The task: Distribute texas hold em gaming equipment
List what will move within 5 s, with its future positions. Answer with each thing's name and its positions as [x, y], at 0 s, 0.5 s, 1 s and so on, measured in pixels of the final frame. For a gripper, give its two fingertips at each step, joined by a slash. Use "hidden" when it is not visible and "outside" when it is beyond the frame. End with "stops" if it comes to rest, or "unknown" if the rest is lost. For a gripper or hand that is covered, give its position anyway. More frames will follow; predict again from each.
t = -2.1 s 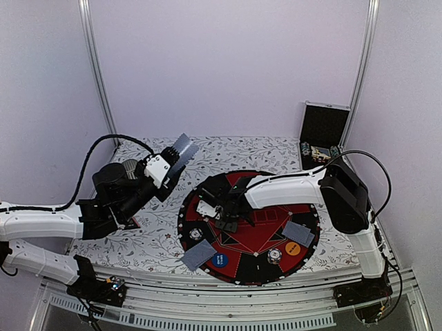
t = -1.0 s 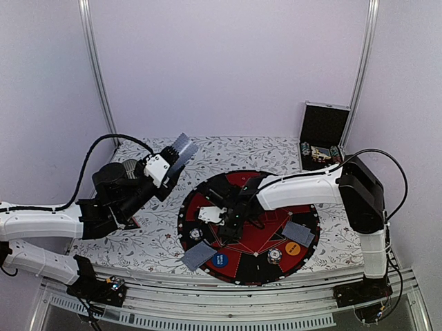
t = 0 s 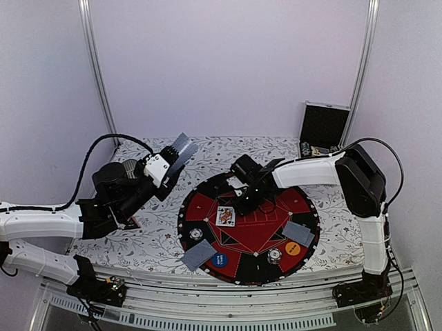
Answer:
blue-backed card deck: [180, 156] [180, 156] [182, 158] [193, 169] [193, 175] [194, 181] [194, 181] [193, 179] [194, 173] [191, 167] [191, 165]
black-suit face card: hidden hidden hidden [195, 164] [198, 169] [202, 175] [207, 171] [226, 157] [262, 139] hidden hidden
robot's left gripper: [169, 153]/[183, 166] [169, 153]/[182, 165] [171, 153]/[184, 167] [186, 167]/[196, 184] [190, 175]/[199, 193] [190, 175]/[198, 194] [188, 174]/[197, 192] [187, 174]/[196, 191] [184, 170]/[194, 187] [180, 164]/[191, 180] [180, 164]/[191, 180]
robot's right gripper: [236, 214]/[237, 213] [230, 214]/[232, 213] [224, 212]/[232, 208] [219, 157]/[236, 144] [199, 181]/[212, 167] [205, 173]/[219, 159] [212, 170]/[214, 167] [228, 158]/[228, 158] [264, 148]/[264, 148] [249, 200]/[249, 200] [242, 217]/[243, 216]

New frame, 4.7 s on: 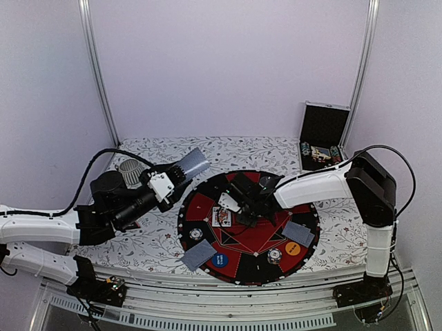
robot's right gripper: [245, 210]/[245, 210] [240, 216]/[240, 216] [240, 216]/[240, 216] [239, 218]/[241, 212] [236, 226]/[239, 214] [235, 228]/[239, 214] [243, 201]/[254, 195] [248, 206]/[253, 203] [240, 204]/[246, 202] [236, 205]/[241, 201] [224, 181]/[236, 172]

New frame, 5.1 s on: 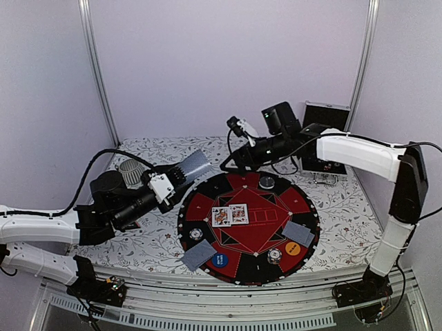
red diamonds card: [193, 163] [194, 165] [194, 165] [195, 165] [202, 161] [215, 151] [243, 163] [262, 170] hidden hidden hidden
robot's right gripper: [221, 168]/[235, 158] [204, 172]/[214, 156] [197, 172]/[210, 157] [196, 169]/[209, 156] [205, 163]/[213, 155] [218, 154]/[218, 154] [266, 134]/[267, 134] [262, 176]/[263, 175] [259, 212]/[259, 212] [258, 216]/[258, 215] [259, 216]/[258, 209]

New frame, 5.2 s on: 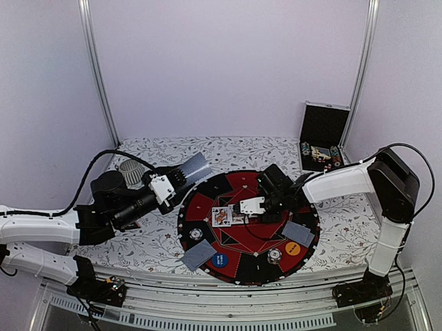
blue-backed card deck: [192, 171] [192, 177] [191, 185] [197, 195] stops
black and red triangular marker: [131, 224] [131, 224] [131, 224] [131, 224] [131, 224] [131, 224] [131, 224] [131, 224] [137, 227] [142, 229] [142, 229]
robot's left gripper: [183, 166]/[193, 183] [187, 173]/[196, 188] [185, 185]/[193, 195] [191, 196]/[199, 204] [187, 193]/[201, 207] [175, 178]/[193, 191] [132, 209]/[158, 210] [124, 220]/[149, 219] [136, 228]/[158, 228] stops
robot's right gripper: [259, 218]/[257, 205] [249, 202]/[253, 170] [255, 192]/[266, 159] [259, 189]/[272, 155] [261, 186]/[274, 152] [262, 187]/[274, 152] [263, 189]/[274, 153] [262, 192]/[273, 155] [262, 193]/[272, 156] stops

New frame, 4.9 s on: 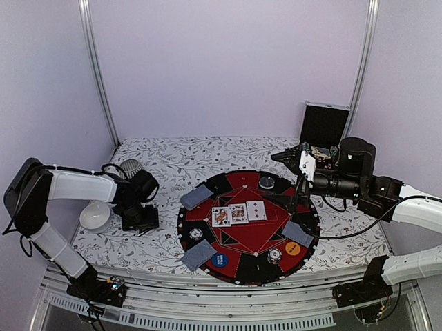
black and red triangular marker: [142, 229] [141, 230] hidden [236, 186] [234, 186] [240, 193] [302, 209] [309, 217] stops
robot's left gripper: [136, 229]/[156, 226] [138, 229]/[153, 227] [174, 196]/[190, 202] [210, 192]/[222, 207] [212, 188]/[225, 204] [206, 180]/[228, 205] [184, 179]/[207, 199] [171, 179]/[195, 197] [169, 182]/[193, 200] [175, 186]/[197, 199] [188, 186]/[205, 198]
robot's right gripper: [262, 195]/[271, 158] [262, 196]/[271, 159] [264, 153]/[277, 139] [230, 188]/[235, 187] [213, 189]/[215, 189] [241, 186]/[242, 186] [307, 203]/[308, 204] [309, 209]/[312, 212] [315, 179]/[335, 187] [287, 166]/[310, 162] [286, 175]/[307, 171]

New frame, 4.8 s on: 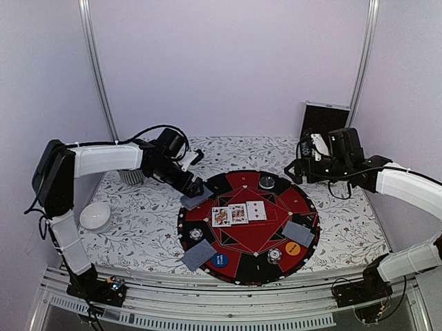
blue-backed card deck: [196, 197] [196, 197] [196, 196] [200, 189] [212, 190] [215, 192] [214, 192] [209, 196] [204, 197] [204, 195] [204, 194]
blue-backed playing card: hidden hidden hidden hidden [217, 190] [216, 190] [218, 190] [238, 176] [265, 170] [284, 185] [283, 194]
robot's left gripper: [184, 183]/[203, 194] [187, 193]/[203, 207] [190, 195]/[201, 205] [191, 193]/[198, 202] [206, 189]/[211, 204] [204, 187]/[208, 202] [203, 189]/[207, 204] [201, 192]/[205, 207] [197, 192]/[202, 207] [196, 189]/[202, 204] [196, 188]/[202, 203]
robot's right gripper: [286, 170]/[307, 167] [285, 176]/[306, 172] [284, 176]/[305, 172] [279, 168]/[296, 165] [239, 180]/[248, 182] [220, 187]/[223, 188] [224, 187]/[225, 187] [235, 179]/[235, 179] [278, 171]/[279, 171] [290, 199]/[291, 199] [292, 199]/[293, 200]

